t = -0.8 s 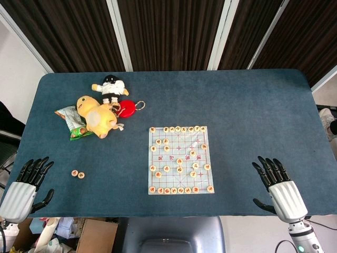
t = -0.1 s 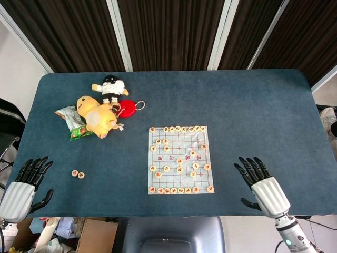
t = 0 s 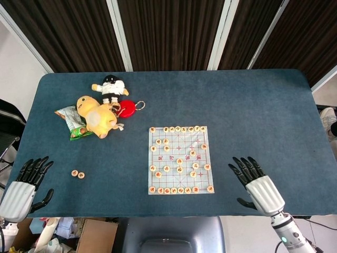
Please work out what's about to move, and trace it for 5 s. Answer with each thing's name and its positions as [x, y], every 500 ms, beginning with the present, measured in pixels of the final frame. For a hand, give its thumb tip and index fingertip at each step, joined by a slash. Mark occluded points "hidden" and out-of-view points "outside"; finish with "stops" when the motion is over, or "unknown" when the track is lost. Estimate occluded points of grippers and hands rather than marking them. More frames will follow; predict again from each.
left robot hand: [52, 189]/[53, 162] [51, 189]/[51, 161] [49, 188]/[50, 160] [47, 188]/[47, 159] [44, 187]/[43, 159] [42, 187]/[40, 159] [41, 187]/[39, 159] [40, 187]/[37, 159] [39, 187]/[36, 159] [40, 187]/[37, 159] [42, 187]/[40, 159]
right robot hand: [237, 199]/[229, 164] [212, 191]/[194, 160] [195, 183]/[181, 160] [180, 181]/[168, 163] [168, 180]/[158, 165] [161, 179]/[152, 166] [160, 179]/[151, 167] [160, 179]/[152, 167] [163, 178]/[154, 166] [170, 178]/[161, 166] [178, 178]/[168, 166]

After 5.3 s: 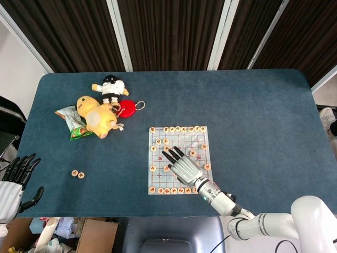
right robot hand: [178, 178]/[168, 166] [177, 177]/[168, 165] [177, 177]/[168, 165] [175, 177]/[167, 164] [176, 177]/[167, 165] [175, 178]/[166, 166] [174, 179]/[165, 166] [173, 179]/[164, 167] [174, 179]/[164, 166] [178, 178]/[168, 164] [205, 174]/[198, 155]

